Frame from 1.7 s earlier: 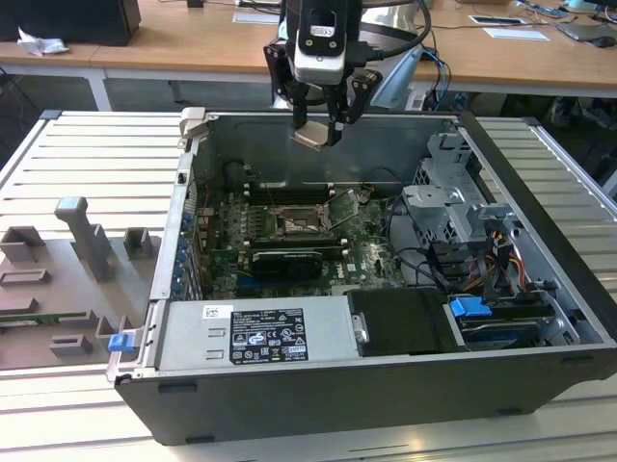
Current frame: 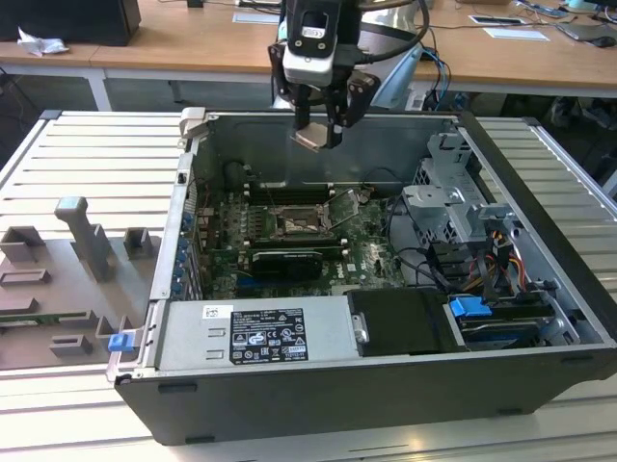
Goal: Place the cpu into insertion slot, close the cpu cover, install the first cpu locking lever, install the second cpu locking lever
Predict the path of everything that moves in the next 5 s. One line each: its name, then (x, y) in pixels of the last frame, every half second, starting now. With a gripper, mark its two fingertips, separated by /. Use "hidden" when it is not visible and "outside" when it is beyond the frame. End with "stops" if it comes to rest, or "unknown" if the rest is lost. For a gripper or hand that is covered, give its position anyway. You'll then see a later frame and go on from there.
silver CPU chip: (313, 137) (314, 138) (314, 139) (314, 141) (315, 142) (315, 144) (315, 146) (315, 149) (315, 151) stops
gripper: (331, 148)/(304, 133) (331, 150)/(306, 134) (331, 152)/(308, 135) (330, 154)/(308, 137) (330, 156)/(309, 138) (329, 157)/(310, 139) (329, 161)/(310, 142) (328, 163)/(310, 144) (327, 166)/(311, 147) stops

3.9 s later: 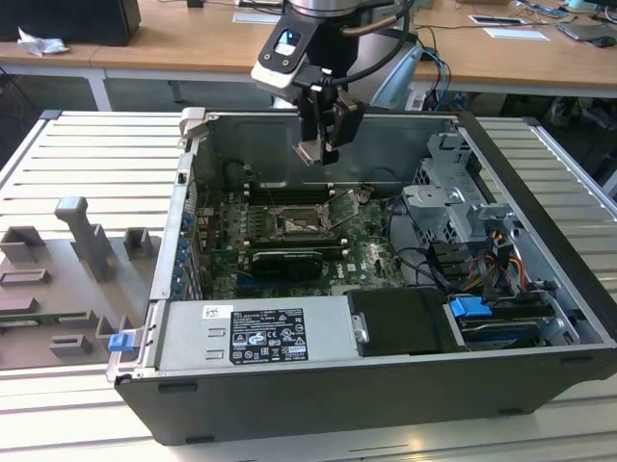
silver CPU chip: (315, 151) (315, 153) (315, 155) (315, 156) (315, 157) (315, 159) (315, 160) (315, 161) (315, 162) stops
gripper: (327, 165)/(311, 146) (327, 167)/(311, 148) (326, 169)/(312, 149) (325, 171)/(314, 150) (325, 173)/(314, 152) (325, 174)/(314, 153) (325, 174)/(314, 154) (325, 175)/(314, 155) (324, 176)/(314, 156) stops

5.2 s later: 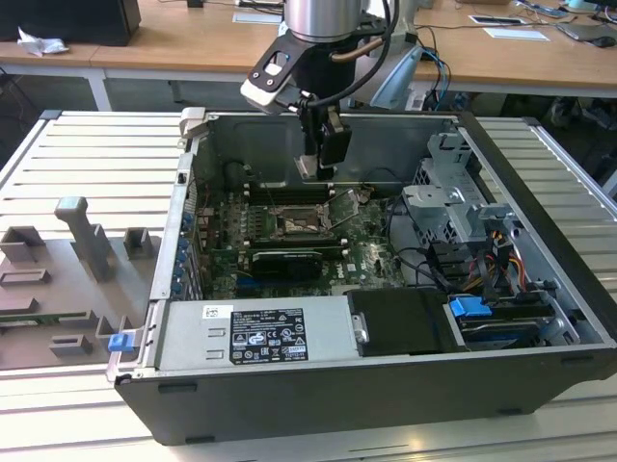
silver CPU chip: (313, 167) (314, 170) (314, 172) (314, 173) (314, 174) (314, 175) (314, 176) (314, 177) (314, 179) stops
gripper: (324, 181)/(314, 161) (322, 185)/(316, 164) (322, 187)/(316, 166) (322, 188)/(315, 167) (322, 189)/(315, 168) (322, 190)/(315, 169) (322, 190)/(315, 169) (322, 191)/(315, 170) (321, 192)/(315, 171) stops

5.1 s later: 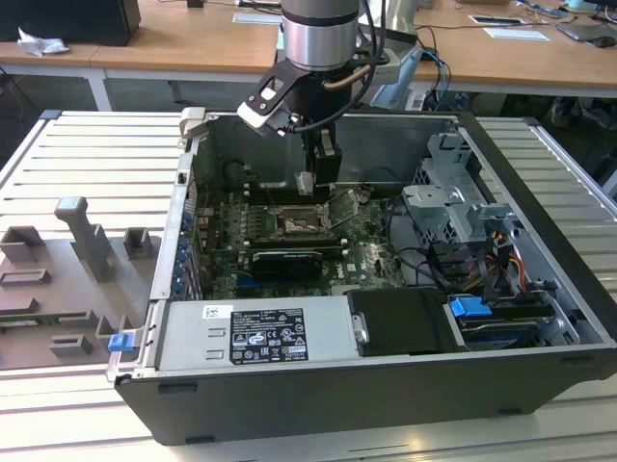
silver CPU chip: (313, 184) (312, 190) (311, 195) (310, 200) (308, 205) (308, 208) (306, 211) (304, 213) (302, 215) stops
gripper: (321, 198)/(314, 177) (318, 204)/(313, 183) (318, 209)/(313, 188) (317, 213)/(312, 192) (315, 218)/(310, 197) (313, 222)/(308, 201) (311, 224)/(307, 204) (308, 226)/(304, 206) (306, 228)/(302, 208) (305, 231)/(302, 211) (304, 233)/(301, 213)

